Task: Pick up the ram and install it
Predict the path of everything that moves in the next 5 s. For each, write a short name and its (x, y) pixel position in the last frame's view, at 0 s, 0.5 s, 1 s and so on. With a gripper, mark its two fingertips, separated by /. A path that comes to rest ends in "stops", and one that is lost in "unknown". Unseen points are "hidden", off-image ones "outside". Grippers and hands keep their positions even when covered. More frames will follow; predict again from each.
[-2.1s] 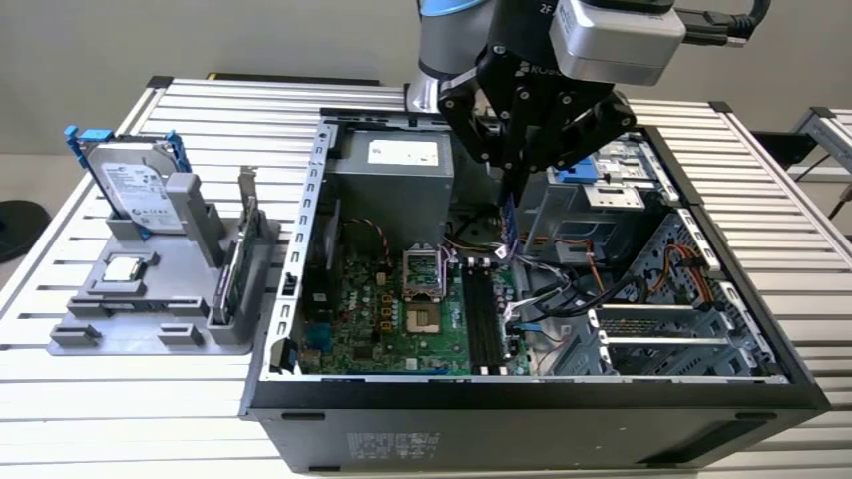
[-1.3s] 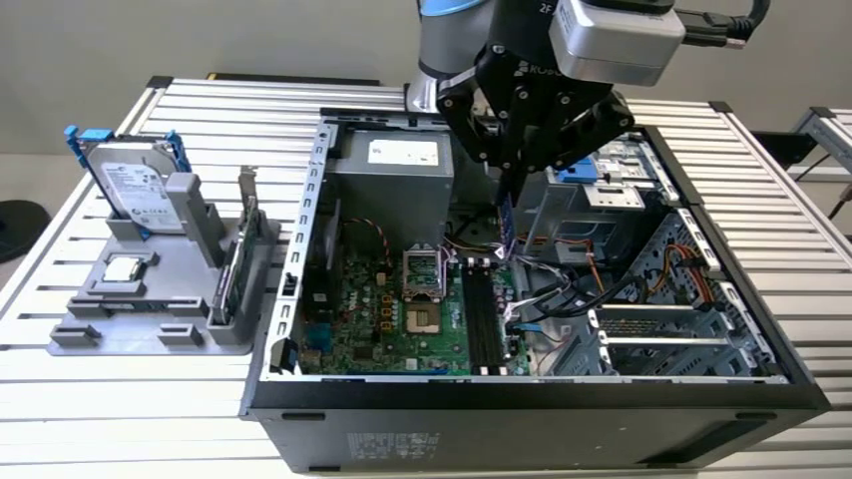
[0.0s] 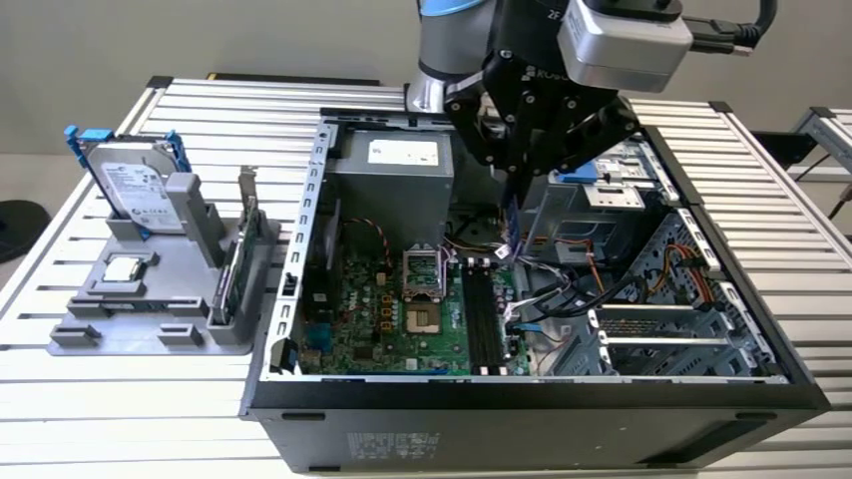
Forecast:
blue RAM stick: (513, 226) (516, 227) (520, 229) (522, 230) (524, 231) (526, 233) (527, 234) (528, 236) (529, 238) stops
gripper: (506, 201)/(506, 201) (510, 202)/(510, 202) (514, 203)/(514, 203) (516, 205)/(516, 205) (518, 206)/(518, 206) (520, 208)/(520, 208) (522, 209)/(522, 209) (523, 211)/(523, 211) (524, 214)/(524, 214) stops

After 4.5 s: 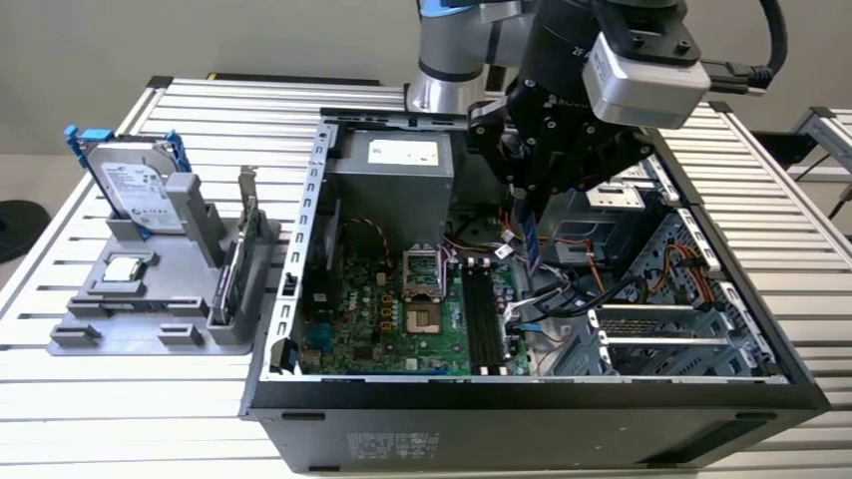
blue RAM stick: (530, 241) (529, 243) (528, 246) (528, 249) (527, 251) (527, 253) (526, 256) (525, 259) (524, 262) stops
gripper: (525, 216)/(525, 216) (525, 218)/(525, 218) (524, 221)/(524, 221) (524, 223)/(524, 223) (523, 226)/(523, 226) (522, 228)/(522, 228) (522, 230)/(522, 230) (521, 232)/(521, 232) (520, 235)/(520, 235) (519, 238)/(519, 238) (519, 242)/(519, 242)

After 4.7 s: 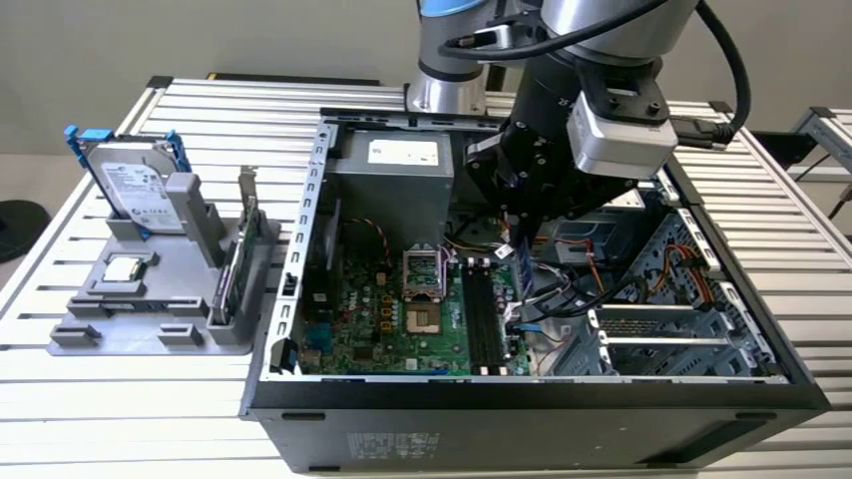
blue RAM stick: (523, 266) (526, 267) (528, 268) (531, 269) (532, 271) (532, 273) (531, 274) (530, 276) stops
gripper: (519, 240)/(519, 240) (520, 243)/(520, 243) (524, 246)/(524, 246) (526, 248)/(526, 248) (526, 248)/(526, 248) (525, 249)/(525, 249) (525, 252)/(525, 252) (524, 255)/(524, 255) (524, 258)/(524, 258) stops

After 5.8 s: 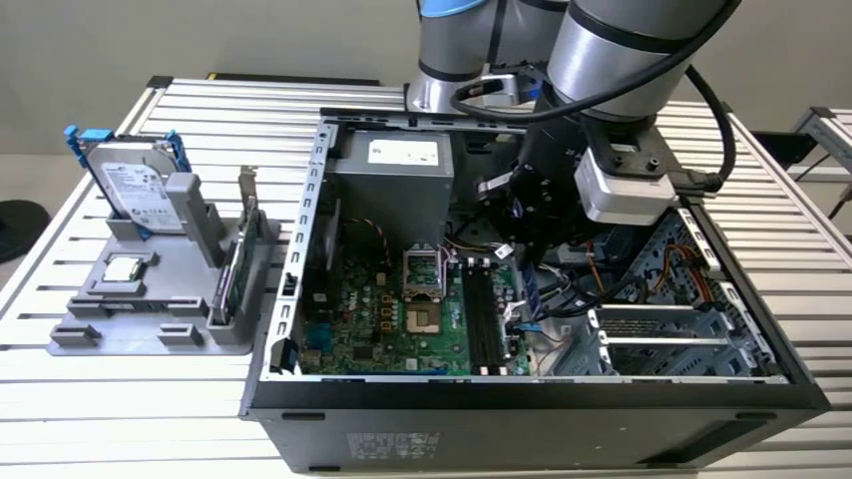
gripper: (525, 264)/(525, 264) (525, 265)/(525, 265) (525, 265)/(525, 265) (524, 266)/(524, 266) (523, 269)/(523, 269) (522, 271)/(522, 271) (522, 273)/(522, 273) (521, 275)/(521, 275) stops

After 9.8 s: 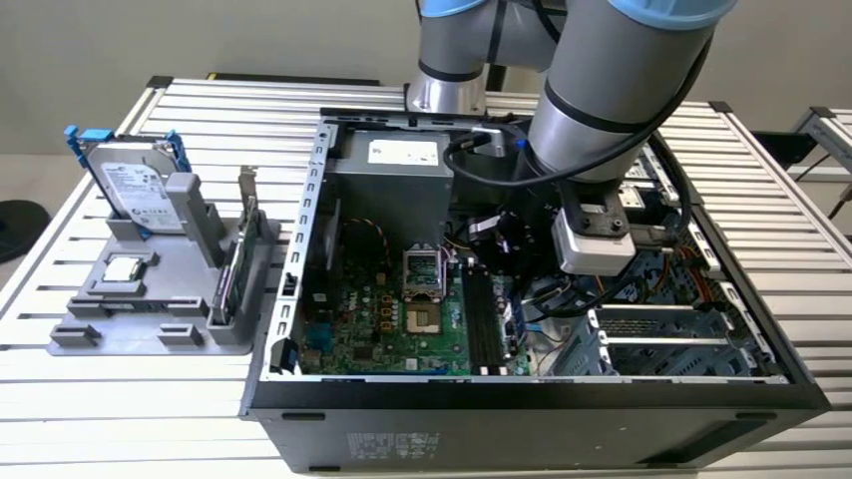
blue RAM stick: (515, 307) (514, 310) (513, 313) (511, 316) (511, 317) (510, 318) stops

